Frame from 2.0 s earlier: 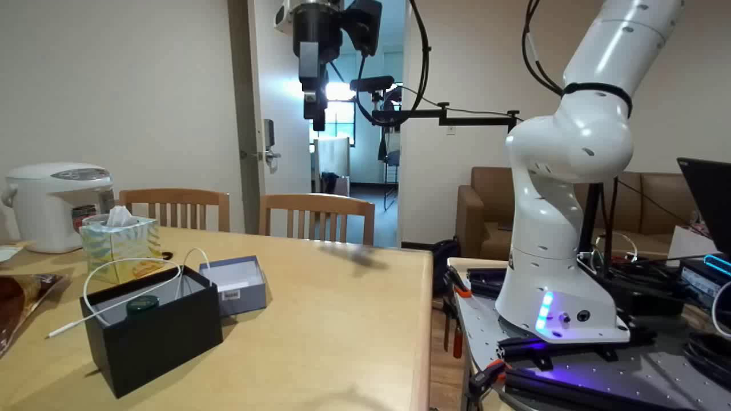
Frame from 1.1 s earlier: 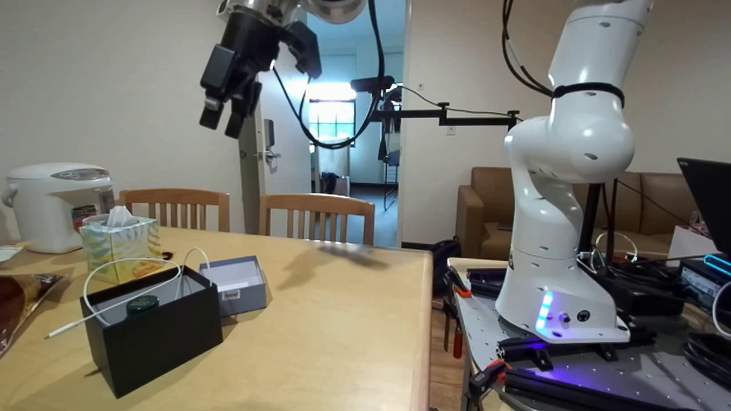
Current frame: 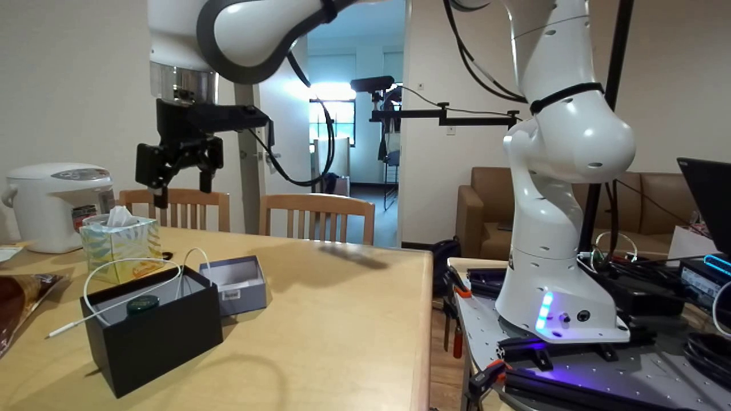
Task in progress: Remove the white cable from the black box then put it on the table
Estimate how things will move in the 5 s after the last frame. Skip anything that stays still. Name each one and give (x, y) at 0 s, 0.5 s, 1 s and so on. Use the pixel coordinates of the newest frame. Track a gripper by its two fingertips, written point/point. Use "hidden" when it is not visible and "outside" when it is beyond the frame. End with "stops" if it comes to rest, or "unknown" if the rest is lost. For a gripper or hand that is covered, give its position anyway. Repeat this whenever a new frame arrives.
white charging cable: (135, 287) (135, 287) (135, 287) (135, 287) (135, 287) (135, 287) (135, 283) (136, 273) (127, 247) (134, 219) (223, 178)
gripper: (204, 192)/(163, 206) (221, 218)/(169, 228) (222, 240)/(166, 246) (224, 248)/(169, 252) (220, 261)/(179, 264) (214, 270)/(201, 271) (201, 258)/(200, 258) (190, 220)/(189, 220) (182, 156)/(181, 156) (211, 76)/(210, 76) (266, 43)/(266, 42)

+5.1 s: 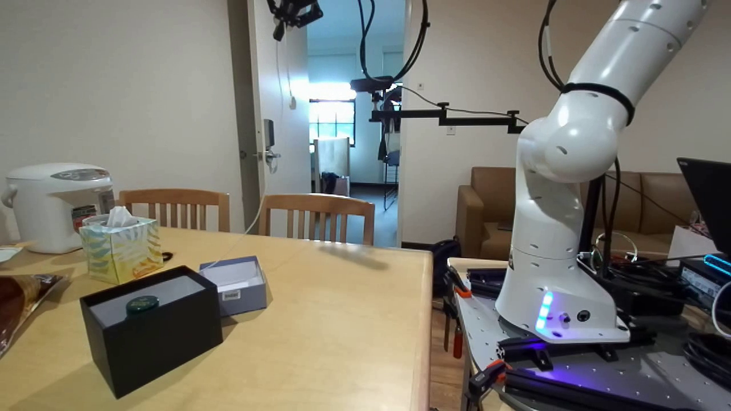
white charging cable: (256, 166) (303, 150) (323, 178) (318, 217) (317, 235) (319, 252) (321, 258) (324, 261) (323, 274) (322, 284) (324, 288)
gripper: (278, 38)/(277, 38) (320, 31)/(319, 31) (306, 72)/(305, 71) (293, 139)/(293, 139) (297, 166)/(297, 166) (309, 196)/(308, 196) (329, 207)/(328, 207) (336, 208)/(336, 209) (330, 242)/(329, 243) (303, 260)/(302, 260) (310, 282)/(309, 282)

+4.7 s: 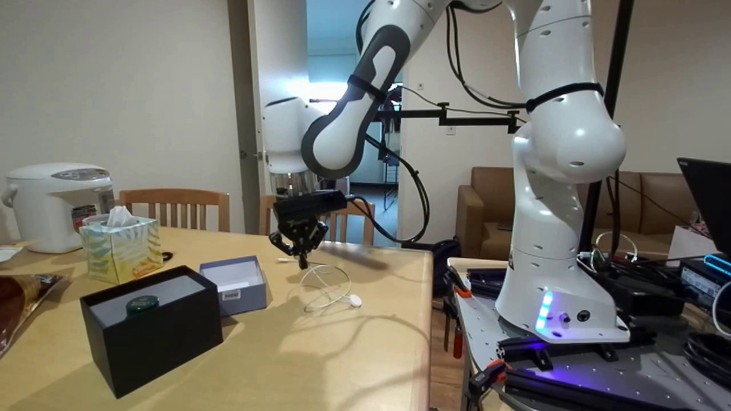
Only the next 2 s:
gripper: (304, 267)/(304, 267) (310, 286)/(309, 286) (304, 281)/(288, 283) (303, 266)/(269, 268) (289, 219)/(249, 215)

